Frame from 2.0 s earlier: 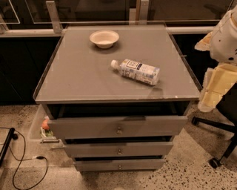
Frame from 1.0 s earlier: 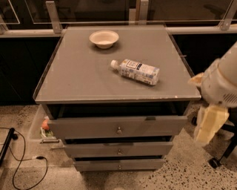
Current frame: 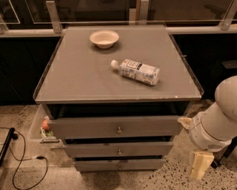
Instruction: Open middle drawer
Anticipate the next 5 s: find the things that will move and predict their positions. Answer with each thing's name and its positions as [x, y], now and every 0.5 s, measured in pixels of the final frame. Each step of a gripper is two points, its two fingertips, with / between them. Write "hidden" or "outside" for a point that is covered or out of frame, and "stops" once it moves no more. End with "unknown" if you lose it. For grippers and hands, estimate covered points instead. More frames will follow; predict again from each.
robot gripper: [178, 120]/[195, 179] [171, 130]/[183, 184] [165, 136]/[176, 185] [161, 139]/[169, 185] [159, 140]/[165, 183] [157, 139]/[161, 180] [156, 138]/[159, 179] [155, 141]/[157, 181] [151, 140]/[154, 179] [147, 138]/[151, 175] [145, 138]/[148, 172]

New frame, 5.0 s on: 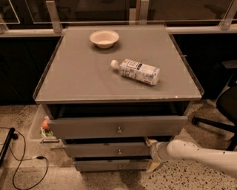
gray drawer with metal knob: [118, 148] [118, 148] [118, 148] [118, 149] [118, 150] [118, 150] [118, 150] [118, 152] stops
robot gripper: [145, 138]/[148, 172] [145, 138]/[146, 168] [145, 139]/[144, 164] [144, 141]/[143, 160] [143, 143]/[143, 156] [143, 143]/[143, 158] [143, 143]/[143, 161] [143, 145]/[143, 158] [144, 147]/[143, 160] [145, 147]/[144, 162] [145, 146]/[145, 164]

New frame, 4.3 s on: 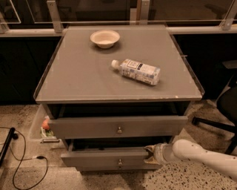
gray drawer with metal knob: [118, 153] [118, 153] [118, 153] [118, 154] [117, 154] [117, 156] [117, 158] [117, 159] [117, 159] stops
robot gripper: [144, 148]/[144, 161] [145, 147]/[145, 163] [145, 146]/[145, 165] [146, 146]/[146, 166] [147, 148]/[147, 164] [148, 151]/[148, 165] [149, 157]/[148, 171] [149, 158]/[148, 172] [149, 158]/[148, 172] [151, 158]/[150, 178] [152, 157]/[152, 183]

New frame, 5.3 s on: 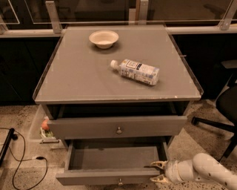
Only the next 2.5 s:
robot gripper: [151, 164]/[150, 179] [152, 170]/[152, 184] [153, 172]/[152, 186] [153, 172]/[152, 186] [153, 171]/[153, 189] [153, 171]/[154, 189]

